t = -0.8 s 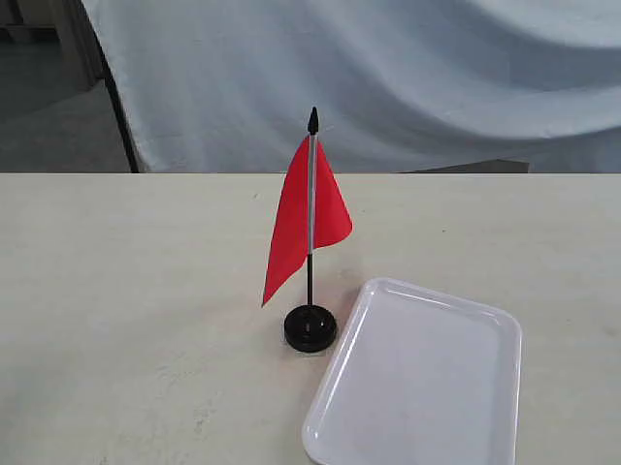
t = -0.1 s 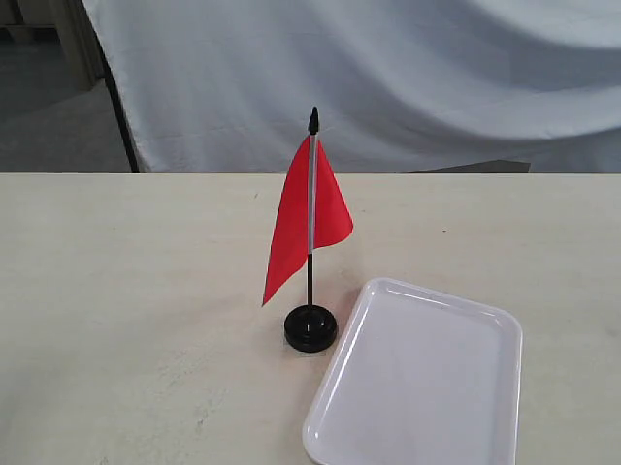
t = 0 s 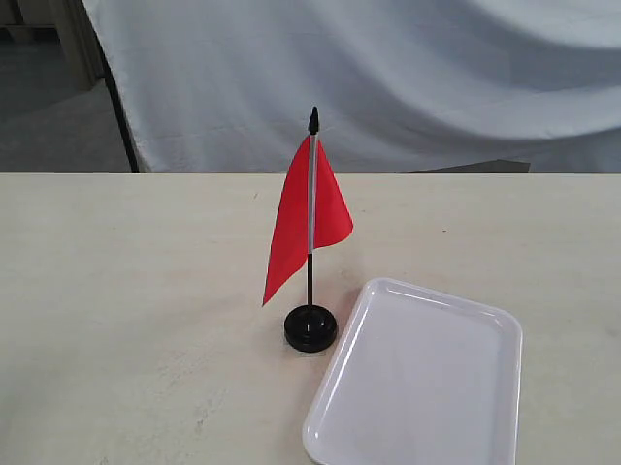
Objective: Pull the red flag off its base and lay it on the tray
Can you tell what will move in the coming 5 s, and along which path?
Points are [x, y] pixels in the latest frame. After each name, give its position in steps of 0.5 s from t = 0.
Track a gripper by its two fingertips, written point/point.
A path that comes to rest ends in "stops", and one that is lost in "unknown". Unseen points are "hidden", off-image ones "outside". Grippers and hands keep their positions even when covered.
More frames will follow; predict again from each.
red flag with pole: [307, 213] [307, 213] [307, 213] [307, 213] [307, 210] [307, 203] [333, 238] [377, 299] [409, 351] [397, 357] [396, 358]
robot's right gripper: outside outside [377, 280]/[377, 280] [329, 295]/[351, 279] [297, 283]/[361, 243] [282, 253]/[323, 229] [298, 192]/[299, 191] [500, 231]/[501, 228] [480, 308]/[478, 307] [461, 336]/[438, 314] [495, 287]/[486, 268]

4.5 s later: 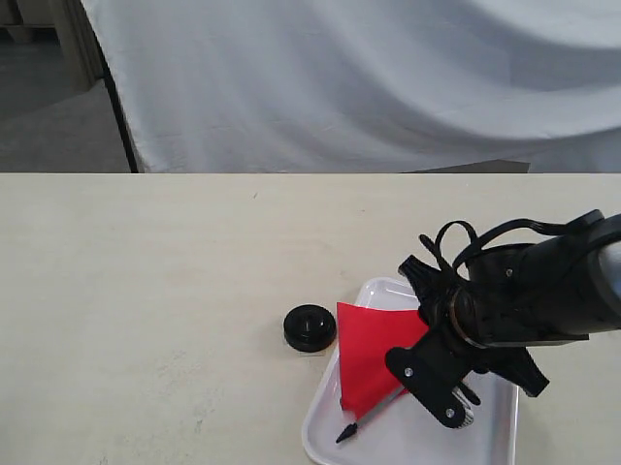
robot's right gripper: [465, 339]/[435, 311] [494, 280]/[490, 270] [509, 258]/[509, 258] outside outside outside outside outside outside stops

